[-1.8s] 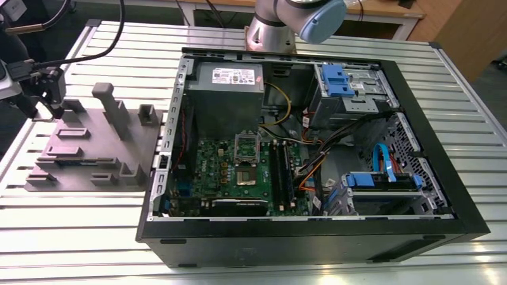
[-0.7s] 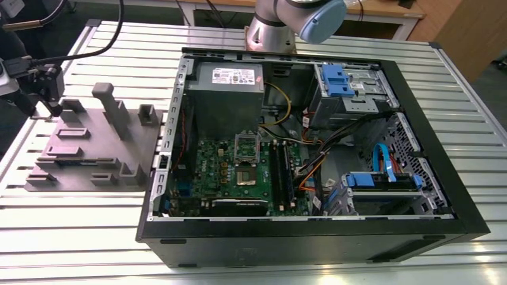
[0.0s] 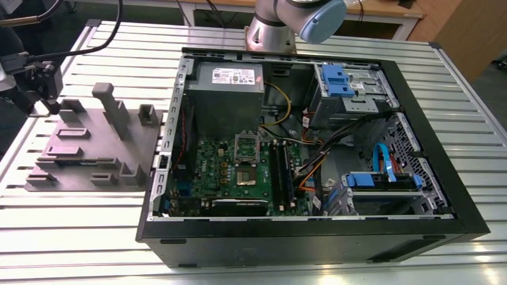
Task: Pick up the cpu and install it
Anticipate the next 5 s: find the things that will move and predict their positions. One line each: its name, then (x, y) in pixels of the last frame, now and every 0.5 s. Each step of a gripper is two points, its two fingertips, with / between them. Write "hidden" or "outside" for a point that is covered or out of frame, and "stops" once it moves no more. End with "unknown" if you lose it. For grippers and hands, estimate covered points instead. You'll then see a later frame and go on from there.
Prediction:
square silver CPU chip: (39, 108) (38, 107) (37, 106) (36, 105) (36, 105) (35, 104) (34, 103) (34, 102) stops
gripper: (55, 117)/(32, 116) (54, 115)/(30, 115) (52, 113)/(29, 113) (51, 112)/(28, 112) (51, 112)/(27, 111) (51, 112)/(27, 111) (50, 110)/(26, 110) (50, 110)/(26, 110) stops

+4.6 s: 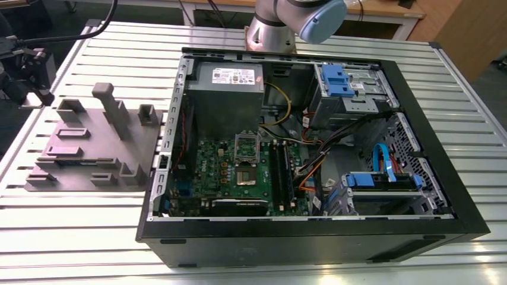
square silver CPU chip: (32, 101) (31, 100) (31, 99) (31, 99) (30, 98) (29, 97) (27, 95) (25, 94) (24, 92) (21, 88) (18, 85)
gripper: (48, 108)/(24, 108) (48, 107)/(23, 107) (47, 107)/(23, 107) (47, 106)/(23, 106) (46, 106)/(22, 106) (45, 104)/(21, 104) (44, 102)/(19, 102) (42, 101)/(18, 101) (41, 99)/(16, 99) (40, 97)/(14, 97) (37, 94)/(12, 94)

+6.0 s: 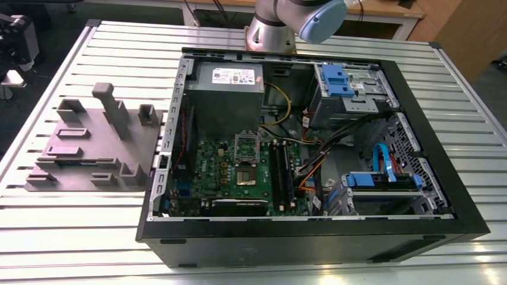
square silver CPU chip: (13, 78) (8, 72) (3, 66) (2, 63) (0, 59) (0, 59) (1, 60) (1, 61) (3, 62) (7, 62) (12, 62)
gripper: (30, 86)/(4, 85) (26, 81)/outside (21, 74)/outside (15, 68)/outside (14, 66)/outside (14, 66)/outside (17, 67)/outside (18, 68)/outside (19, 70)/outside (25, 70)/outside (29, 70)/(1, 70)

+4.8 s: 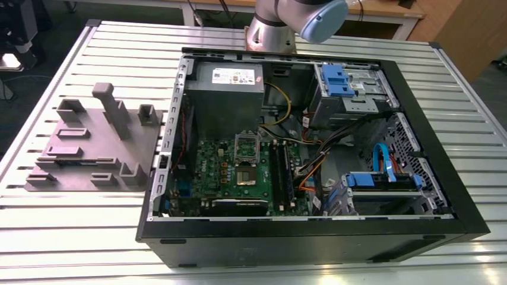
square silver CPU chip: (9, 62) (15, 63) (19, 63) (23, 63) (26, 63) (29, 63) (30, 63) (31, 63) stops
gripper: (27, 70)/outside (33, 70)/(4, 70) (36, 71)/(8, 70) (40, 71)/(12, 70) (44, 71)/(15, 70) (45, 71)/(16, 70) (47, 71)/(18, 71) (48, 71)/(20, 71) stops

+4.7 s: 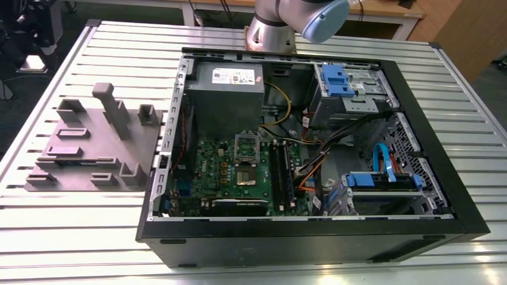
square silver CPU chip: (34, 63) (35, 63) (36, 63) (37, 63) (39, 64) (41, 64) (43, 64) (46, 64) (50, 65) (55, 65) (60, 65)
gripper: (51, 71)/(22, 71) (52, 71)/(23, 71) (53, 71)/(24, 71) (54, 71)/(25, 71) (55, 71)/(27, 71) (57, 71)/(28, 71) (60, 71)/(31, 71) (62, 72)/(34, 71) (66, 72)/(38, 72) (71, 72)/(43, 72) (76, 72)/(48, 72)

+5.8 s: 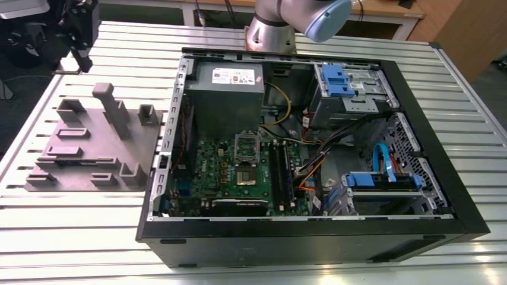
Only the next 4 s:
square silver CPU chip: (68, 65) (72, 65) (77, 65) (81, 65) (83, 65) (84, 66) (84, 66) (91, 68) (97, 69)
gripper: (84, 73)/(56, 72) (90, 73)/(62, 72) (95, 73)/(67, 72) (99, 73)/(71, 73) (99, 73)/(72, 73) (99, 74)/(71, 73) (99, 75)/(72, 74) (106, 75)/(78, 75) (113, 76)/(85, 75)

